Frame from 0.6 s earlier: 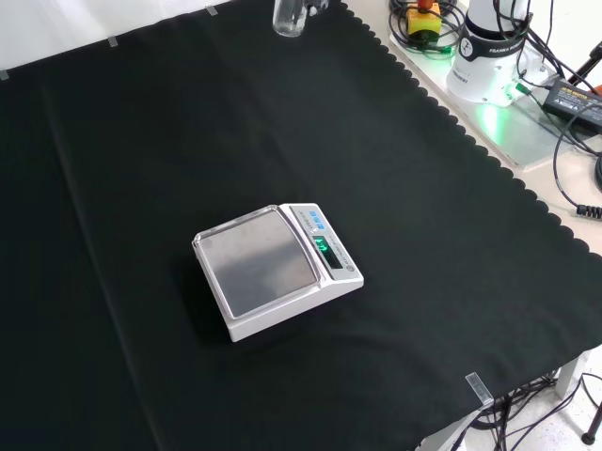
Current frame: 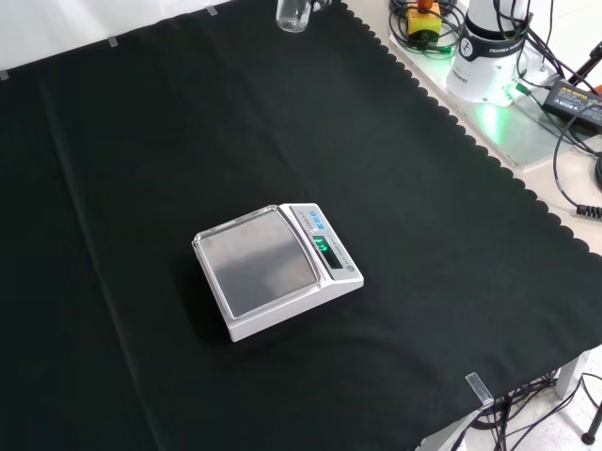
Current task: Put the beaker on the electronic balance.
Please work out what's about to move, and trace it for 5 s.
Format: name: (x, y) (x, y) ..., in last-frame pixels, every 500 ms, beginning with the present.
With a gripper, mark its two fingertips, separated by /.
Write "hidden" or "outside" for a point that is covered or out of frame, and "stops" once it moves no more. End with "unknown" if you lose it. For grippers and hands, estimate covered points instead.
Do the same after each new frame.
clear glass beaker: (294, 2) (289, 23) (284, 45) (250, 90) (216, 133) (208, 175) (226, 204) (233, 214) (238, 227) (244, 240) (246, 242)
robot gripper: (274, 0)/(315, 5) (268, 17)/(310, 27) (262, 34)/(305, 50) (227, 81)/(269, 95) (193, 127)/(236, 138) (183, 171)/(230, 180) (201, 202)/(248, 208) (209, 212)/(255, 217) (214, 225)/(259, 230) (220, 239)/(265, 243) (222, 242)/(268, 247)

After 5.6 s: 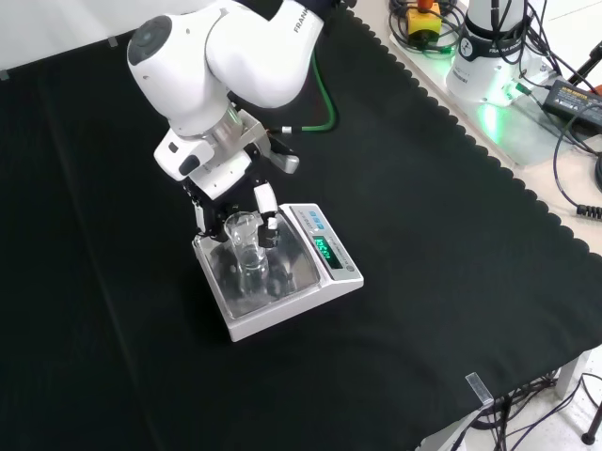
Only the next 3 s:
clear glass beaker: (245, 239) (228, 240) stops
robot gripper: (221, 238)/(266, 242) (198, 236)/(252, 230) (190, 226)/(248, 221) (184, 187)/(242, 186) (162, 101)/(217, 94) outside outside

